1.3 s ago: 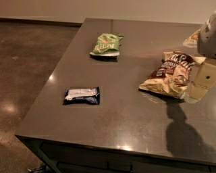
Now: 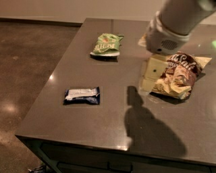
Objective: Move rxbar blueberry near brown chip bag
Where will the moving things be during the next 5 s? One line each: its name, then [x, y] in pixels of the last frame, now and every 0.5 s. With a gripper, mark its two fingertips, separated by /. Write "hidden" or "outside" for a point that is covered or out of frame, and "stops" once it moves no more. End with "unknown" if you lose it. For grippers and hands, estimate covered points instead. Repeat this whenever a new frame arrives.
blue and white RXBAR snack bar: [82, 96] [82, 96] [82, 96] [82, 96] [82, 96] [82, 96] [87, 93] [94, 88] [107, 79] [122, 77] [133, 76]
robot gripper: [143, 93]/[140, 44] [120, 98]/[119, 49] [103, 105]/[104, 57] [93, 111]/[95, 64] [90, 112]/[92, 69] [87, 112]/[89, 74] [91, 107]/[93, 78] [98, 98]/[99, 82] [111, 88]/[112, 76] [126, 85]/[127, 74] [137, 84]/[138, 73]

